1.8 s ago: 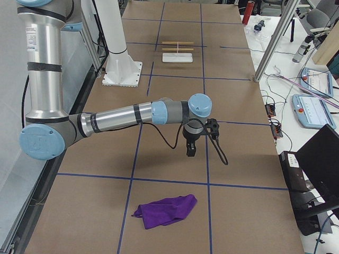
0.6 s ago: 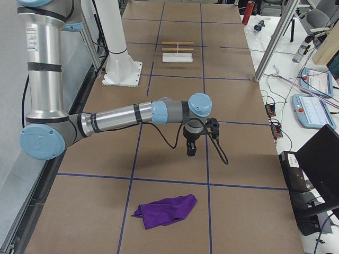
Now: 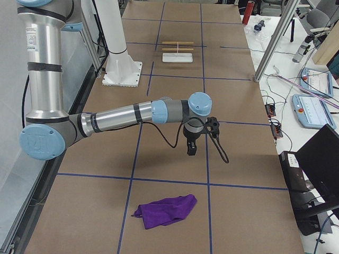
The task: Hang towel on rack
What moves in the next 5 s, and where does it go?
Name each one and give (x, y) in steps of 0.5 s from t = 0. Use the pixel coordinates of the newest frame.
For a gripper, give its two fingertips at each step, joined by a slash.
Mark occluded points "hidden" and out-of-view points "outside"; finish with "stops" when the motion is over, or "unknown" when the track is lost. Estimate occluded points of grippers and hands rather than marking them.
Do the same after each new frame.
purple towel: (165, 211) (165, 211) (165, 211) (165, 211) (165, 211) (165, 211) (165, 211) (165, 211) (170, 203) (181, 186) (191, 169)
robot's right gripper: (187, 136)/(189, 153) (187, 135)/(190, 151) (183, 141)/(185, 158) (175, 163)/(178, 180) (179, 185)/(182, 201) (188, 193)/(192, 207) (185, 198)/(187, 211) (183, 199)/(186, 211) (183, 204)/(184, 207) (186, 199)/(186, 199) (197, 166)/(197, 166)

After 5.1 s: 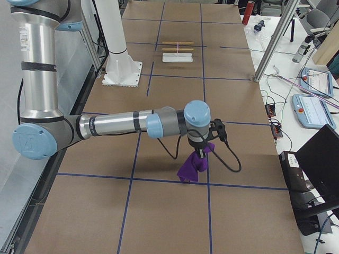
purple towel: (194, 164) (190, 122) (185, 82) (181, 71) (178, 64) (176, 61) (175, 59) (175, 59) (175, 59) (175, 59) (177, 59)
robot's left gripper: outside outside (199, 8)/(201, 9) (193, 22)/(198, 23) (183, 34)/(190, 35) (183, 39)/(191, 40) (185, 42)/(193, 43) (184, 46)/(191, 47) (187, 49)/(187, 49) (186, 47)/(186, 47) (184, 44)/(184, 44)
robot's right gripper: (198, 151)/(198, 151) (194, 103)/(194, 104) (189, 70)/(189, 70) (183, 56)/(183, 56) (180, 49)/(180, 49) (178, 46)/(178, 46) (177, 45)/(177, 45) (177, 43)/(177, 44) (177, 44)/(177, 44) (177, 43)/(179, 46) (174, 44)/(180, 54)

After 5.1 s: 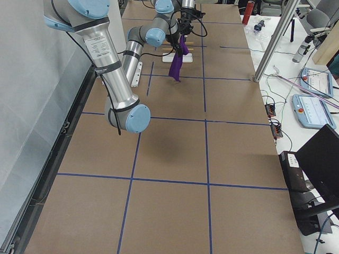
purple towel: (178, 59) (178, 52) (179, 45) (180, 41) hidden hidden hidden hidden (176, 51) stops
robot's left gripper: (183, 43)/(183, 43) (178, 35)/(178, 35) (178, 30)/(178, 30) (181, 27)/(181, 27) (182, 28)/(182, 28) (182, 29)/(182, 30) (183, 31)/(183, 32) (183, 29)/(186, 32) (185, 18)/(185, 22) (187, 5)/(184, 9) outside/(181, 3)
robot's right gripper: (173, 47)/(180, 57) (177, 65)/(182, 76) (179, 78)/(183, 89) (180, 81)/(183, 91) (181, 82)/(184, 92) (182, 83)/(185, 93) (183, 82)/(186, 93) (186, 84)/(189, 95) (191, 104)/(195, 116) (188, 142)/(194, 158) (175, 160)/(178, 178)

